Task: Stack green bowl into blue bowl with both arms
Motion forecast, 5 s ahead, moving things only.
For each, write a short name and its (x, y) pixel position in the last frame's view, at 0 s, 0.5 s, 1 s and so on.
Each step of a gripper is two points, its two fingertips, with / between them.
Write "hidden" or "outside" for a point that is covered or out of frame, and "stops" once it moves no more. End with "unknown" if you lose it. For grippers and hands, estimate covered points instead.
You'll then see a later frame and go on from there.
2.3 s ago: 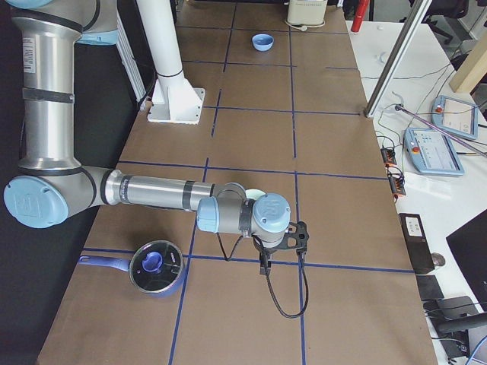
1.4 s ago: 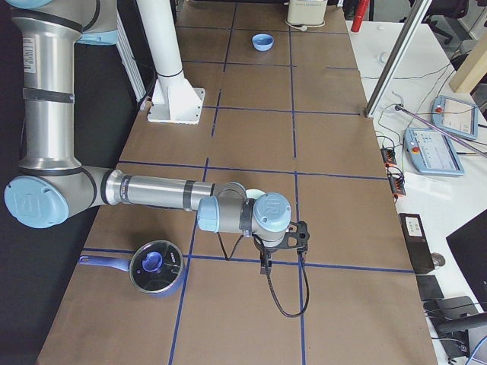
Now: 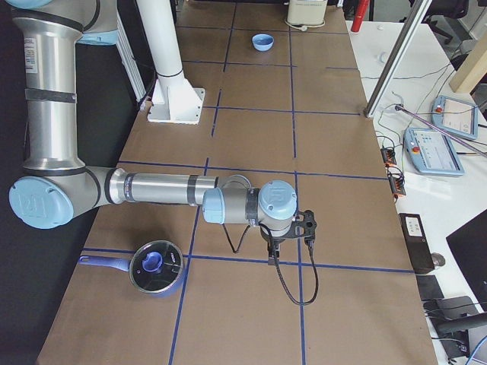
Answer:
blue bowl: (263, 43) (263, 43) (263, 43) (263, 43) (263, 43) (263, 43) (264, 43) (269, 53) (276, 68) (273, 89) (270, 106)
robot's left gripper: outside outside (277, 2)/(276, 6) (269, 17)/(270, 23) (266, 30)/(267, 36) (263, 37)/(263, 43) (262, 42)/(262, 42) (265, 39)/(266, 39) (272, 61)/(272, 61) (268, 92)/(268, 93) (265, 101)/(266, 101)
robot's right gripper: (273, 230)/(273, 258) (278, 223)/(279, 251) (280, 222)/(281, 250) (281, 222)/(282, 249) (282, 220)/(282, 248) (283, 218)/(283, 246) (284, 216)/(284, 244) (283, 216)/(283, 243) (284, 215)/(283, 243) (284, 213)/(283, 240) (283, 205)/(281, 231)

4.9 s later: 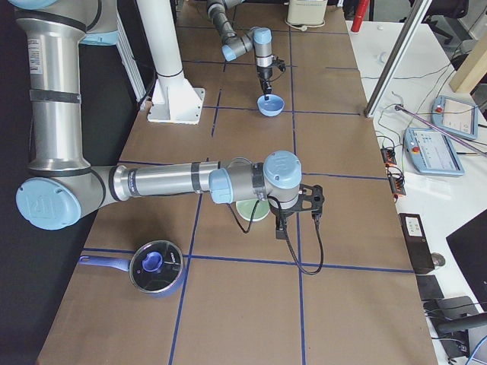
green bowl: (253, 205) (253, 205) (253, 205) (253, 205) hidden hidden hidden (287, 106) (283, 105) (276, 101) (272, 100)
robot's left gripper: (265, 101)/(266, 101) (266, 90)/(269, 94) (268, 60)/(273, 66) (266, 36)/(267, 43) (266, 29)/(265, 36) (268, 28)/(268, 37) (266, 28)/(266, 38) (269, 21)/(269, 30) (275, 12)/(273, 22) (277, 9)/(274, 19) (277, 9)/(275, 18)
robot's right gripper: (284, 207)/(282, 233) (282, 199)/(281, 225) (274, 195)/(271, 218) (263, 207)/(260, 229) (257, 211)/(255, 231) (256, 217)/(256, 218) (267, 182)/(267, 183) (284, 135)/(284, 136) (278, 105)/(278, 106) (272, 105)/(271, 105) (271, 106)/(271, 107)

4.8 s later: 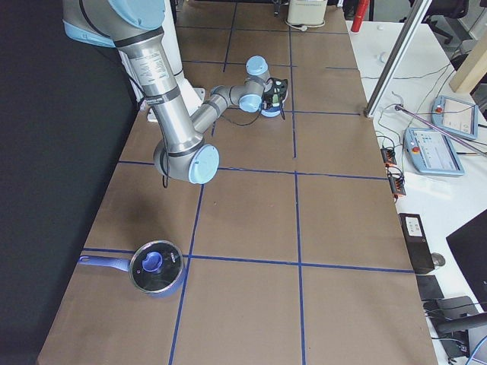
robot's left gripper: (277, 9)/(275, 18) (277, 8)/(275, 18) (276, 8)/(274, 18) (277, 7)/(274, 17) (278, 3)/(275, 11) outside/(274, 3) outside stops
robot's right gripper: (271, 106)/(271, 107) (271, 106)/(271, 107) (276, 98)/(272, 111) (278, 100)/(274, 115) (283, 119)/(285, 134) (287, 154)/(292, 172) (283, 187)/(286, 209) (284, 213)/(285, 238) (264, 233)/(265, 260) stops

